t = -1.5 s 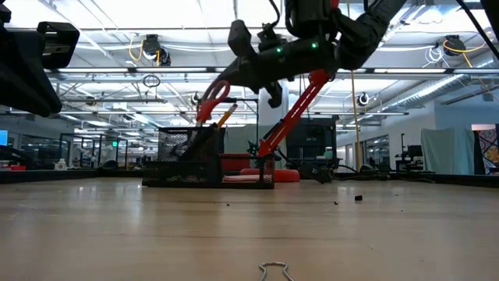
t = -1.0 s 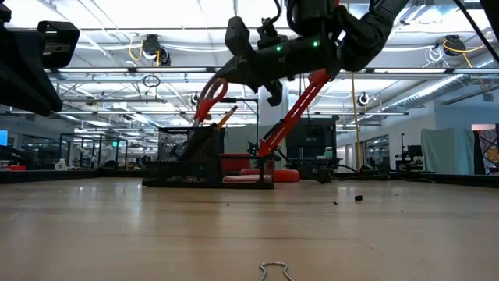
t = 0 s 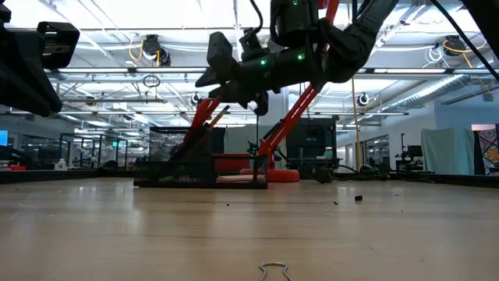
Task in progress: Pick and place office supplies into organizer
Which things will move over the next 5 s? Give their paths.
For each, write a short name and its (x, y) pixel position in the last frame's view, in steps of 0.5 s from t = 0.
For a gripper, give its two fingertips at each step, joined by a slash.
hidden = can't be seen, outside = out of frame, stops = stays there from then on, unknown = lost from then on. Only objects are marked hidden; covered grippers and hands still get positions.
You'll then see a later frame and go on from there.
robot's left gripper: (59, 109)/(49, 112) (56, 110)/(45, 112) (94, 101)/(86, 104) outside outside (95, 26)/(95, 26) (103, 27)/(103, 27) (115, 61)/(115, 61) (115, 64)/(115, 64) (114, 68)/(114, 68) (112, 75)/(112, 75)
robot's right gripper: (201, 82)/(211, 91) (209, 39)/(222, 53) outside outside (334, 19)/(334, 19) (353, 39)/(353, 39) (343, 52)/(343, 52) (345, 46)/(345, 46) (366, 52)/(366, 52) (371, 69)/(371, 69) (371, 68)/(371, 68)

